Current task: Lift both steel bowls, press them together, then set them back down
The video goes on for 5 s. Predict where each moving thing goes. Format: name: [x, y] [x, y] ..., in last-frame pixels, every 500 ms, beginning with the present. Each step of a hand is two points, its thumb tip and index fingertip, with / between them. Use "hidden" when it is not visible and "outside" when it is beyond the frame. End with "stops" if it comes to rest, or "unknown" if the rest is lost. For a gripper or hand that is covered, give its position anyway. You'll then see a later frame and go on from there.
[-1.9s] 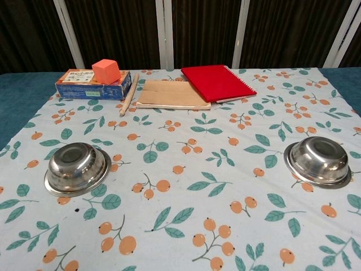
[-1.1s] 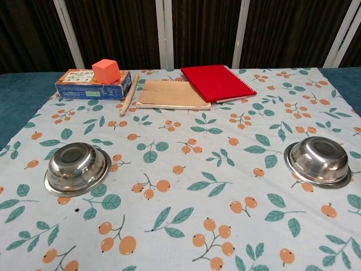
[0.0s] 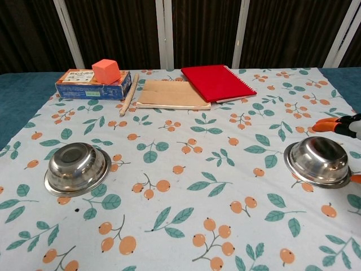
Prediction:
steel bowl: [318, 162] [318, 162] [319, 162] [319, 163] [317, 159] [320, 153] [329, 145] [339, 139] [345, 138] [349, 136] [351, 135]
left robot hand: outside outside outside outside outside [37, 179]/[68, 106] [50, 186]/[82, 120] [69, 197]/[101, 136] [77, 202]/[106, 146] [79, 203]/[106, 150] [80, 202]/[107, 152]
right robot hand: [351, 178]/[313, 128] [337, 183]/[299, 135] [334, 185]/[296, 138] [332, 183]/[296, 140] [330, 179]/[295, 136] [334, 173]/[297, 129] [344, 165]/[306, 120] [353, 160]/[315, 114] [359, 158]/[321, 113] [360, 156]/[325, 111] [360, 155]/[328, 110]

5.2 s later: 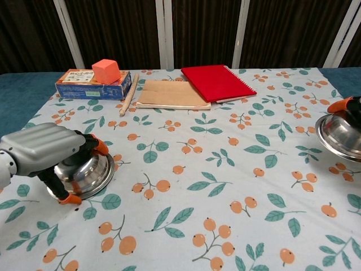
steel bowl: [80, 172] [81, 165] [78, 138] [64, 90] [94, 75] [121, 69] [149, 77] [172, 80] [185, 84] [191, 72] [185, 61]
steel bowl: [352, 134] [354, 134] [356, 121] [360, 81] [347, 58] [304, 69] [262, 70] [232, 69] [221, 69] [239, 64] [262, 60]
left robot hand: [80, 202]/[107, 152] [80, 195]/[106, 146] [82, 168]/[100, 115] [75, 116]/[76, 57] [106, 103]/[104, 39] [135, 98]/[131, 28] [163, 107]/[159, 34] [186, 112]/[182, 38] [201, 116]/[195, 40] [207, 109]/[201, 26] [200, 100]/[197, 12]
right robot hand: [360, 155]/[328, 110] [360, 154]/[330, 110] [360, 134]/[335, 96] [360, 87]/[348, 54] [355, 52]/[351, 36] [316, 56]/[310, 50] [271, 55]/[270, 53] [237, 52]/[240, 55] [221, 50]/[228, 55] [242, 45]/[246, 50] [269, 41]/[270, 46]

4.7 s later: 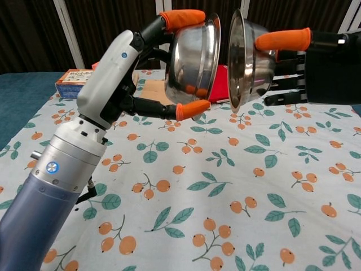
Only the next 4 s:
steel bowl: [193, 64] [179, 58] [203, 73] [201, 69] [165, 63] [139, 105] [122, 142] [129, 146] [134, 159]
steel bowl: [251, 61] [270, 59] [243, 65] [239, 58] [276, 55] [306, 93] [330, 134] [326, 166] [318, 176]
left robot hand: [209, 104]/[204, 16] [194, 98]/[192, 8] [217, 113]/[216, 24] [218, 112]/[212, 19] [177, 110]/[182, 11] [145, 142]/[157, 70] [124, 170]/[141, 119] [132, 173]/[146, 123] [140, 175]/[148, 129]
right robot hand: [256, 43]/[259, 47] [278, 40]/[277, 45] [248, 45]/[251, 49] [240, 33]/[246, 41] [284, 40]/[280, 37] [313, 98]/[301, 68] [339, 155]/[318, 103] [334, 184]/[314, 131] [325, 181]/[306, 139]

